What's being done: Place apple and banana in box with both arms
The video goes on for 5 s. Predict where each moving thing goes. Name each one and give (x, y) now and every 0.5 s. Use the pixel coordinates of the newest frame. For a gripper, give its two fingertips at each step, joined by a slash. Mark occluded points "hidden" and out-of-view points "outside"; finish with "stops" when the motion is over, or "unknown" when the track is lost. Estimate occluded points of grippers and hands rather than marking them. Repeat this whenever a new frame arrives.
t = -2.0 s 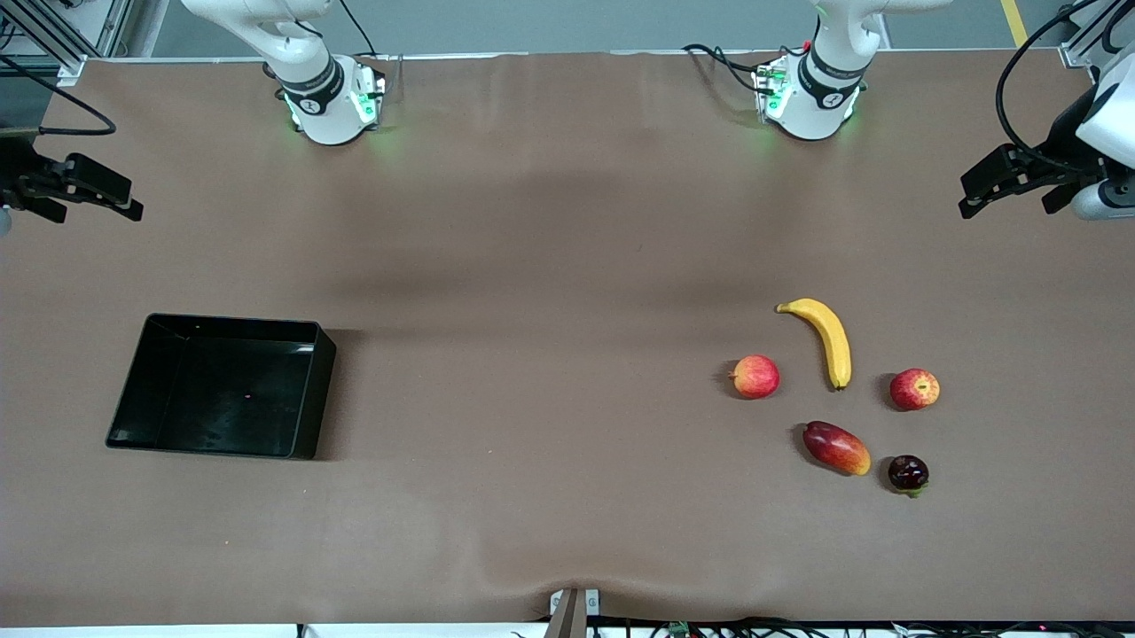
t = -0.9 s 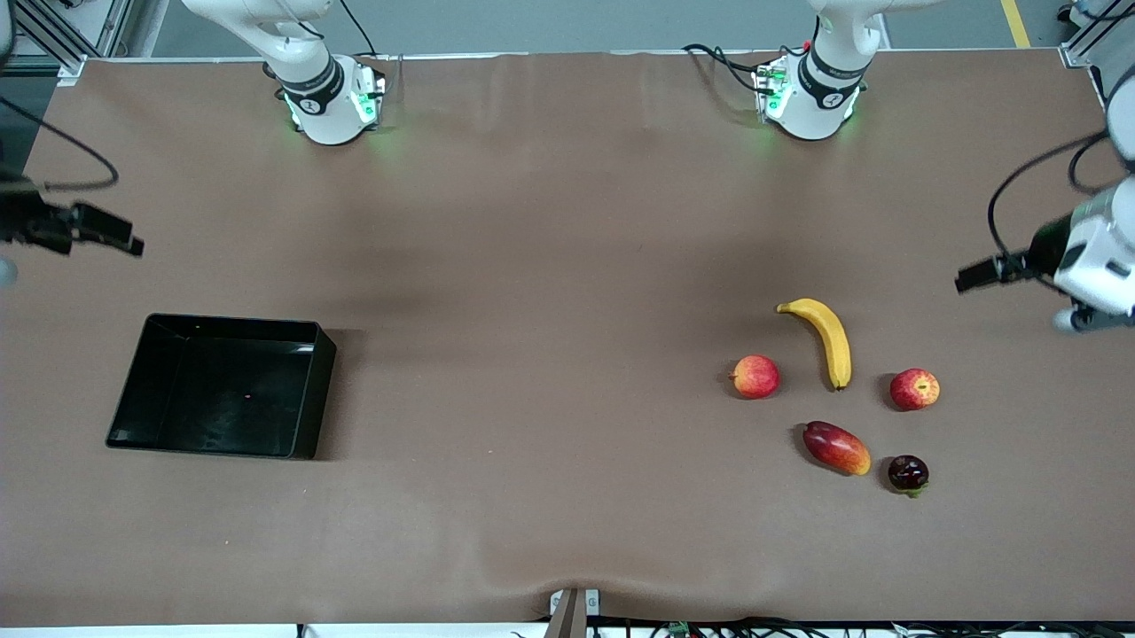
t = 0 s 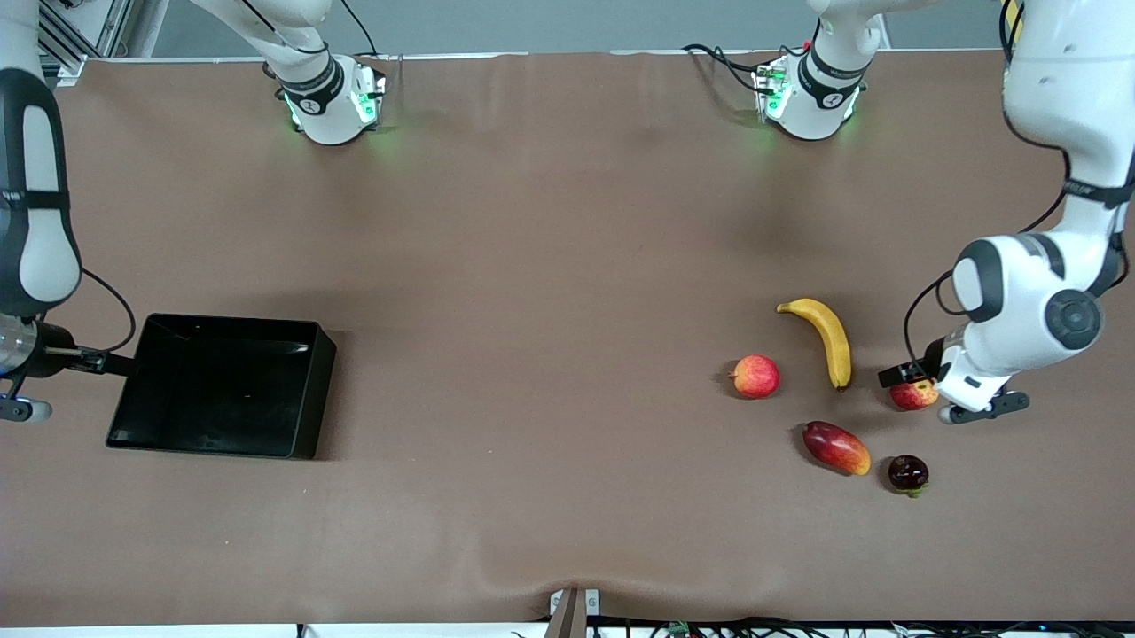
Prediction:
black box: (222, 386) (222, 386) (222, 386) (220, 388) (189, 383) (261, 350) (426, 332) (570, 298) (626, 290) (636, 293) (640, 294)
red apple: (913, 388) (915, 381) (915, 381) (920, 385) (943, 365) (945, 360) (918, 363) (878, 363) (848, 362) hidden hidden
robot's left gripper: (884, 382)/(929, 372) (897, 386)/(943, 377) (896, 385)/(940, 376) (901, 389)/(938, 382) (920, 370)/(961, 364) (920, 367)/(963, 355) (894, 372)/(934, 357) (857, 373)/(896, 355) (795, 365)/(833, 345) (715, 331)/(750, 308) (665, 297)/(696, 276)
robot's right gripper: (89, 363)/(139, 372) (101, 381)/(148, 387) (136, 379)/(170, 383) (155, 384)/(157, 384) (116, 378)/(117, 378) (184, 368)/(185, 368) (343, 350)/(345, 350) (476, 301)/(477, 301) (543, 288)/(545, 288) (541, 293)/(564, 294) (485, 325)/(535, 330)

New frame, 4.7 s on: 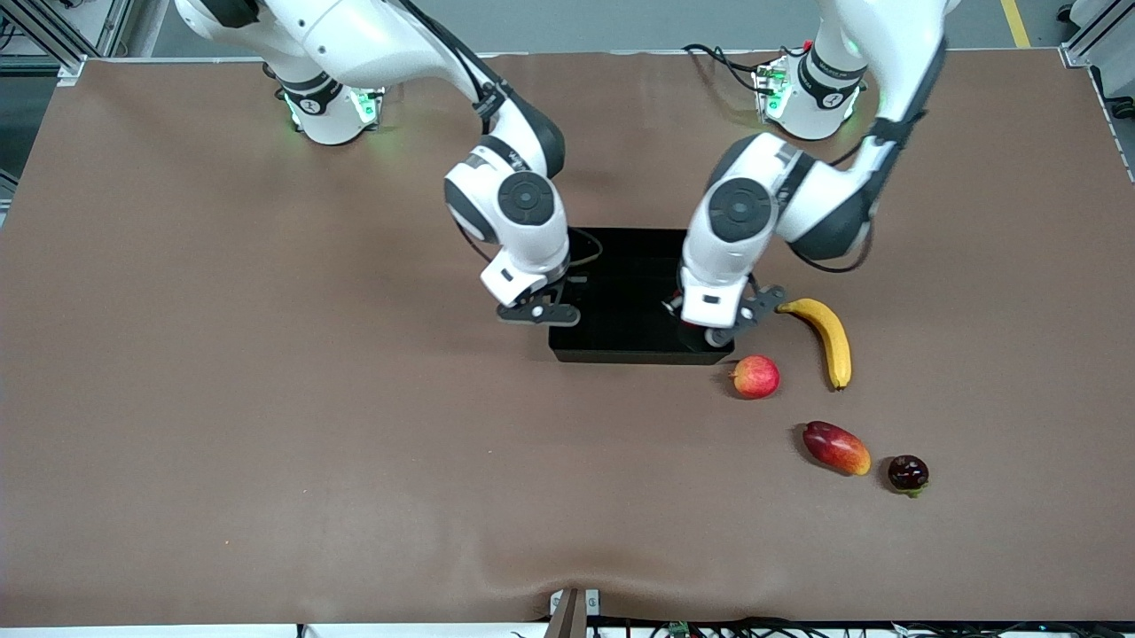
yellow banana: (825, 339) (825, 339) (825, 339) (825, 339) (825, 339) (825, 339) (821, 337) (819, 337) (819, 339) (780, 326) (708, 299)
robot's left gripper: (679, 314)/(711, 292) (657, 299)/(687, 280) (652, 303)/(684, 281) (718, 310)/(763, 278) (861, 349)/(908, 326) (844, 355)/(884, 336) (832, 355)/(873, 337) (825, 353)/(865, 336) (816, 347)/(838, 339) (832, 339)/(850, 334) (771, 301)/(793, 298)
robot's right gripper: (530, 300)/(570, 302) (412, 353)/(463, 358) (287, 368)/(342, 372) (201, 332)/(260, 334) (135, 265)/(198, 264) (96, 223)/(164, 222) (88, 214)/(157, 213) (82, 209)/(152, 208) (78, 205)/(149, 205) stops

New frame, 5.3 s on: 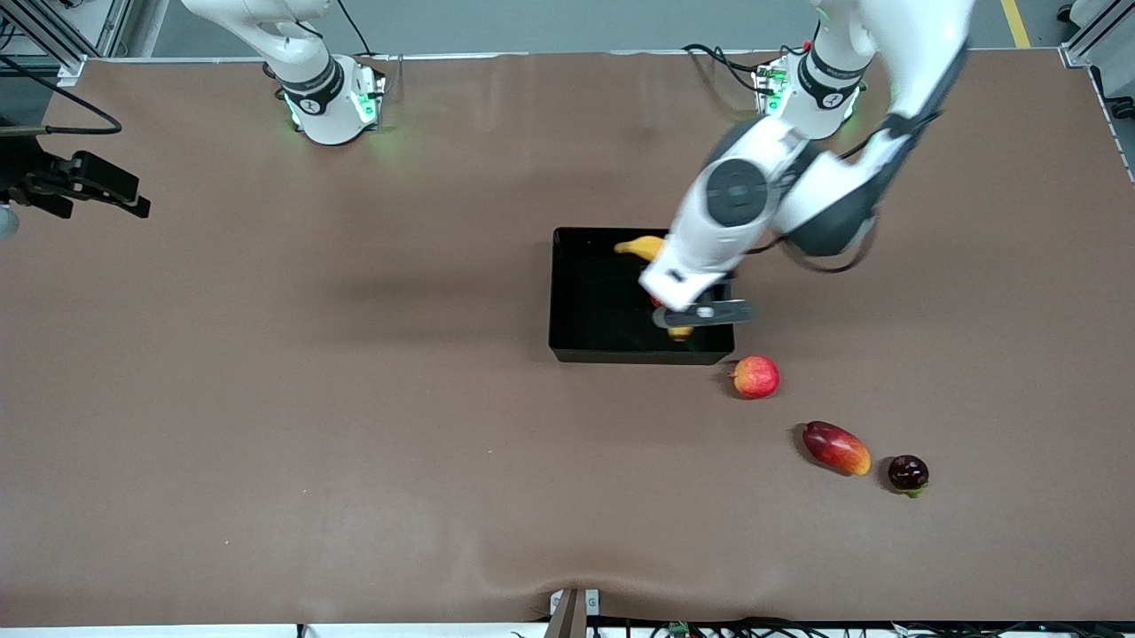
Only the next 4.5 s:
yellow banana: (663, 282) (607, 294) (600, 298) (593, 301) stops
robot's left gripper: (663, 290)/(684, 288) (609, 301)/(628, 302) (592, 306)/(610, 307) (590, 333)/(634, 332) (746, 351)/(807, 333) (858, 294)/(932, 281) (915, 226)/(992, 217) (941, 183)/(1015, 175) (968, 167)/(1043, 161) (968, 180)/(1044, 175)

